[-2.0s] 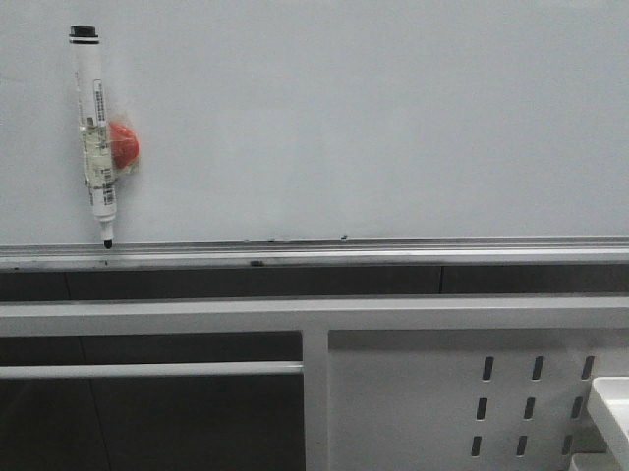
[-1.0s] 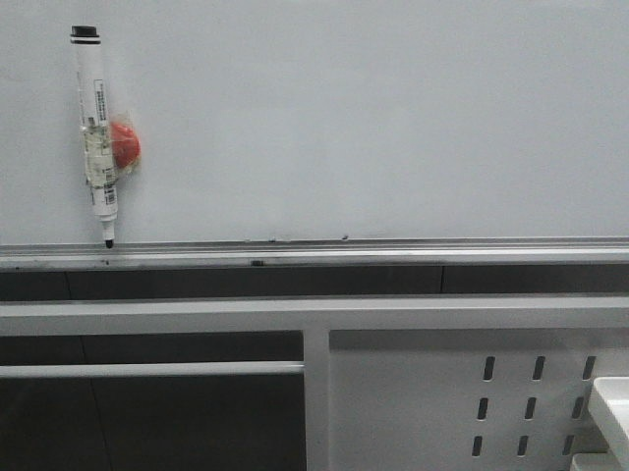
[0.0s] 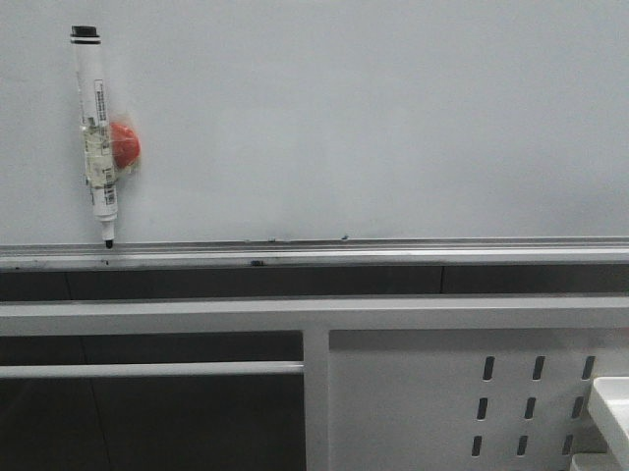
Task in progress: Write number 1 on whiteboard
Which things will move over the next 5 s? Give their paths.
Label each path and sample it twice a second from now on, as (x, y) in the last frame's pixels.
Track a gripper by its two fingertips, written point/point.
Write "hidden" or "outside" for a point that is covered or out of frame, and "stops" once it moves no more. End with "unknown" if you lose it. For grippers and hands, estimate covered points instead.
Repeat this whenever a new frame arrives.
white marker with taped red magnet: (96, 137) (96, 137) (96, 137) (96, 137) (96, 137) (96, 137) (96, 137) (96, 137) (101, 140) (123, 152) (182, 111)
left gripper: outside outside outside outside outside (85, 158)/(46, 154) (100, 164)/(58, 159) (123, 151)/(76, 148) (144, 168)/(91, 160) (142, 181)/(115, 174) (181, 154)/(163, 132)

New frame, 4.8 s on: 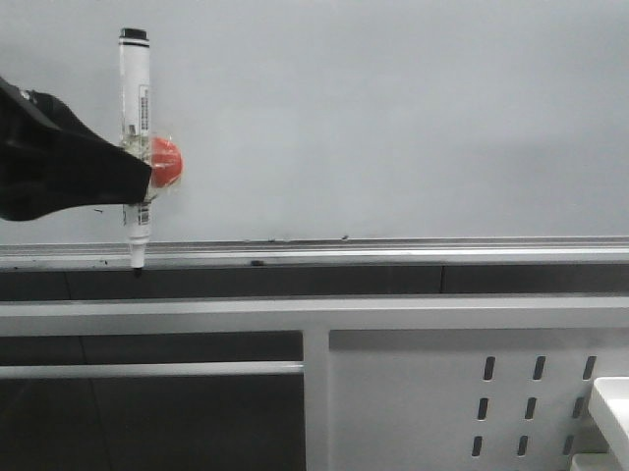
white marker with taped red magnet: (139, 149) (248, 55) (226, 55) (224, 65) (222, 76) (227, 68) (299, 13) (362, 5) (344, 4) (360, 14) (357, 30)
left gripper: (148, 184)/(128, 173) (231, 110)/(216, 71) (203, 110)/(193, 67) (200, 119)/(191, 75) (196, 127)/(188, 84) (194, 134)/(187, 90) outside outside outside outside outside
right gripper: outside outside outside outside outside (222, 41)/(263, 44) outside outside (376, 0)/(391, 3) (378, 8)/(394, 20) (368, 26)/(386, 39)

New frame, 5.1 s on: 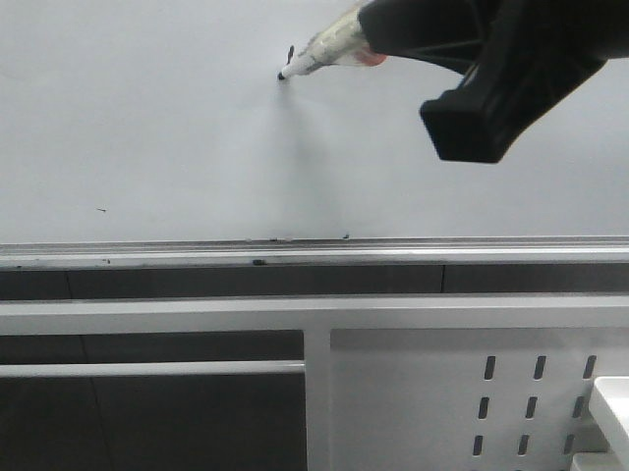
white marker with taped red magnet: (356, 33) (357, 33) (358, 33) (358, 131) (340, 133) (308, 53) (156, 8) hidden hidden hidden hidden
right gripper: (365, 29)/(383, 43) (367, 29)/(385, 43) (368, 29)/(385, 43) (354, 134)/(373, 126) (345, 130)/(368, 117) (341, 37)/(368, 33) outside outside outside outside outside

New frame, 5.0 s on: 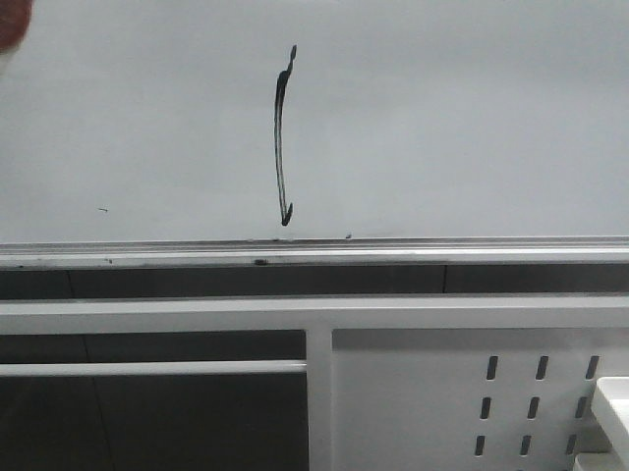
white marker with taped red magnet: hidden hidden (81, 0) (197, 17) (194, 64) (182, 62) (180, 48) (195, 69) (209, 90) (206, 92) (201, 94)
left gripper: outside outside outside (213, 53)/(188, 48) (218, 101)/(194, 100) (211, 101)/(189, 106) (206, 88)/(183, 97) (218, 114)/(196, 123) (230, 140)/(209, 149) (245, 130)/(197, 147) (261, 120)/(184, 145)

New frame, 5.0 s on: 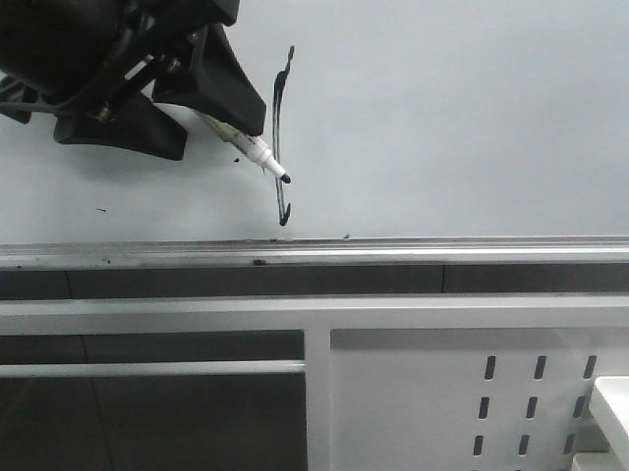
left gripper: (261, 120)/(184, 145) (265, 122)/(166, 151) (119, 53)/(31, 96) outside outside outside outside outside outside outside outside

